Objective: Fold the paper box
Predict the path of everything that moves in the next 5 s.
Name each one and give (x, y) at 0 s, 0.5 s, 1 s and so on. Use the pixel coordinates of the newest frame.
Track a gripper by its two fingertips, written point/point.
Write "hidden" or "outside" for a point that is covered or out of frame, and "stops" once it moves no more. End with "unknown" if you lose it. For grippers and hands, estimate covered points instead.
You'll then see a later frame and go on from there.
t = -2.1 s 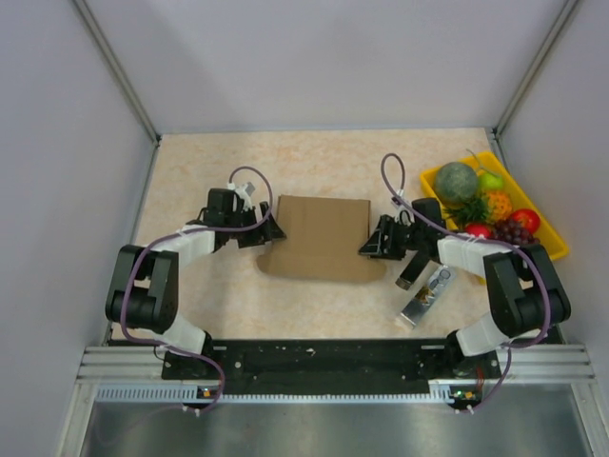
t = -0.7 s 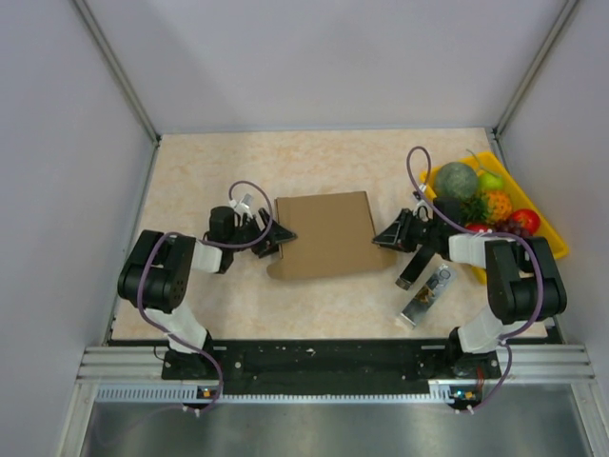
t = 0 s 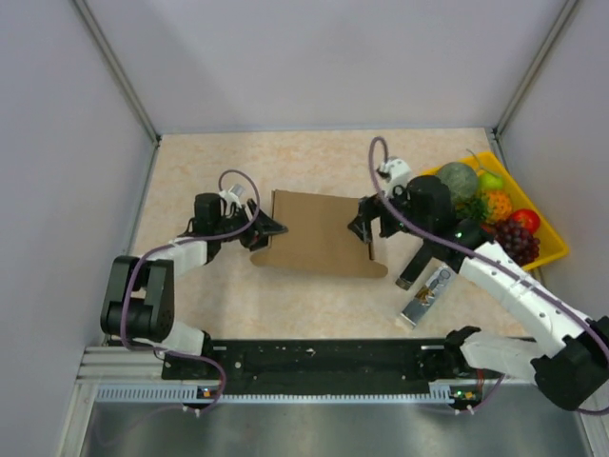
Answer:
robot's left gripper: (278, 238)/(286, 228) (269, 244)/(275, 232) (266, 249)/(271, 234) (265, 252)/(271, 233) (225, 236)/(247, 226) (213, 228)/(238, 224) (215, 233)/(240, 229) (218, 229)/(243, 227) (230, 226)/(252, 227) (242, 224)/(265, 229) (243, 202)/(269, 205)
robot's right gripper: (349, 225)/(375, 211) (304, 289)/(314, 254) (299, 269)/(304, 244) (301, 258)/(304, 243) (308, 259)/(311, 238) (316, 265)/(319, 242) (312, 251)/(317, 228) (310, 248)/(317, 215) (306, 247)/(315, 214) (306, 229)/(322, 198) (352, 170)/(382, 157)

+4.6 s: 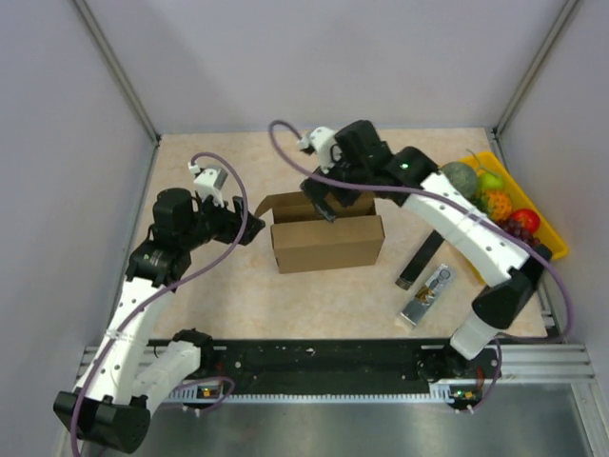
brown cardboard box: (324, 231) (325, 225) (325, 223) (326, 223) (327, 223) (329, 222) (330, 222) (329, 223) (329, 223) (329, 221) (330, 217)
robot's left gripper: (240, 217)/(263, 222) (238, 209)/(264, 210) (253, 231)/(273, 228) (274, 238)/(291, 235) (276, 240)/(285, 240) (273, 262)/(283, 262) (261, 286)/(283, 282) (251, 175)/(276, 168) (272, 166)/(292, 163) (292, 172)/(296, 172) (283, 170)/(283, 170)
robot's right gripper: (318, 211)/(341, 184) (355, 160)/(383, 156) (365, 197)/(389, 203) (371, 220)/(387, 224) (375, 235)/(382, 235) (373, 260)/(379, 258) (369, 288)/(384, 290) (387, 183)/(405, 193) (384, 176)/(396, 183) (378, 182)/(380, 182) (380, 177)/(380, 177)

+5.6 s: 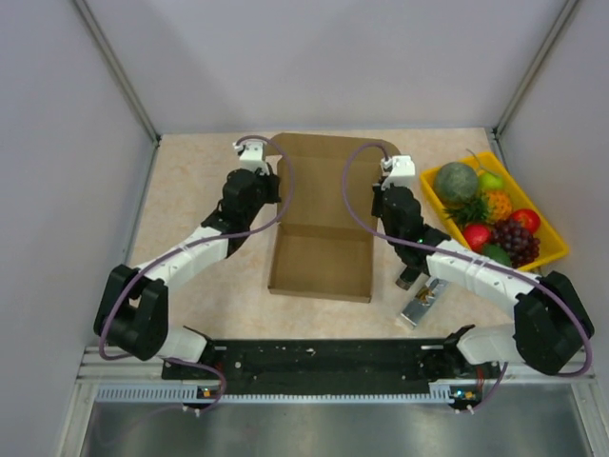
brown cardboard box: (328, 215) (326, 192) (322, 208) (318, 223) (315, 234) (315, 235) (312, 234) (312, 231) (313, 232) (313, 227) (312, 217)
robot's left gripper: (279, 177)/(279, 177) (276, 163)/(276, 163) (275, 181)/(275, 181) (274, 196)/(274, 196) (272, 204)/(272, 204) (272, 207)/(272, 207) (271, 209)/(271, 209) (269, 209)/(269, 209) (271, 215)/(271, 215) (273, 219)/(273, 219) (261, 208)/(278, 209)
robot's right gripper: (379, 188)/(380, 188) (378, 172)/(378, 172) (369, 192)/(378, 191) (367, 204)/(400, 198) (367, 249)/(386, 241) (364, 255)/(384, 246) (362, 232)/(367, 230) (362, 219)/(363, 219) (367, 227)/(376, 226) (376, 223)/(380, 222) (372, 209)/(372, 209)

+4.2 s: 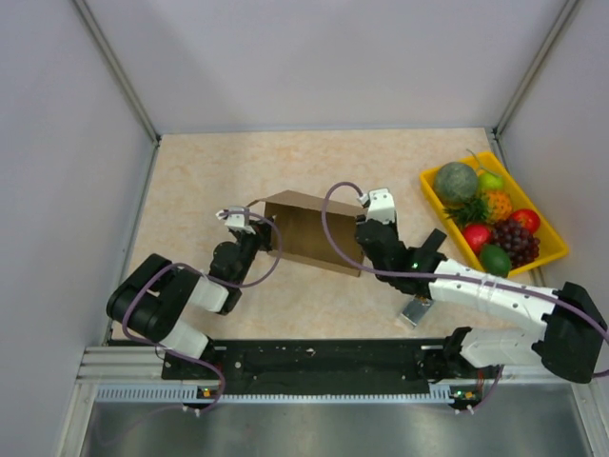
brown cardboard box: (314, 232) (313, 222) (310, 217) (306, 215) (311, 211) (312, 214) (313, 221) (318, 230) (319, 230) (317, 230) (314, 221)
robot's left gripper: (272, 218)/(272, 218) (272, 215)/(278, 216) (278, 219)/(285, 219) (340, 252)/(341, 252) (350, 259)/(350, 259) (353, 258)/(353, 258) (353, 257)/(354, 257) (319, 230)/(329, 232) (239, 227)/(261, 226) (251, 209)/(269, 212) (265, 195)/(265, 195)
robot's right gripper: (368, 228)/(380, 226) (372, 208)/(372, 208) (370, 208)/(371, 208) (368, 212)/(369, 212) (369, 205)/(370, 205) (367, 211)/(367, 211) (367, 214)/(367, 214) (373, 224)/(373, 224) (373, 224)/(373, 224) (370, 221)/(370, 221) (366, 217)/(367, 217)

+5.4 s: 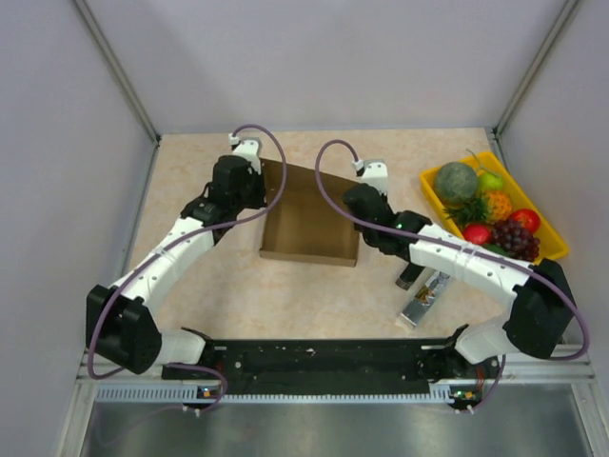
brown cardboard box: (311, 213) (311, 209) (308, 218) (307, 231) (313, 224) (313, 228) (313, 233) (309, 240) (308, 242) (308, 241) (310, 246)
robot's left gripper: (265, 191)/(265, 191) (264, 184)/(264, 184) (266, 197)/(266, 197) (264, 212)/(264, 212) (265, 212)/(265, 212) (268, 211)/(268, 211) (267, 213)/(267, 213) (264, 221)/(264, 221) (264, 223)/(264, 223) (260, 227)/(264, 228) (265, 265)/(277, 268)
robot's right gripper: (366, 210)/(366, 210) (364, 201)/(364, 201) (361, 206)/(361, 206) (359, 217)/(359, 217) (363, 202)/(364, 202) (363, 197)/(364, 197) (364, 213)/(364, 213) (355, 244)/(370, 241) (352, 240)/(381, 233) (319, 229)/(348, 223) (327, 246)/(354, 234)

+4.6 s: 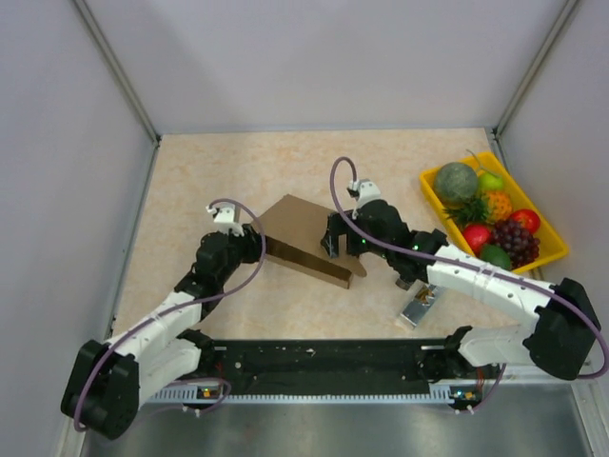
brown cardboard box: (307, 241) (311, 247) (314, 253) (315, 257) (314, 257) (316, 260) (315, 262) (316, 262) (319, 264) stops
robot's left gripper: (257, 236)/(267, 237) (263, 267)/(275, 273) (260, 259)/(276, 259) (261, 262)/(276, 262) (260, 260)/(278, 260) (266, 270)/(281, 269) (260, 276)/(276, 273) (260, 279)/(277, 276) (268, 284)/(283, 280) (271, 294)/(285, 289) (268, 292)/(282, 287)
robot's right gripper: (322, 240)/(351, 233) (327, 247)/(355, 234) (334, 257)/(361, 244) (345, 279)/(374, 268) (343, 293)/(369, 285) (337, 301)/(362, 295) (343, 299)/(369, 293) stops

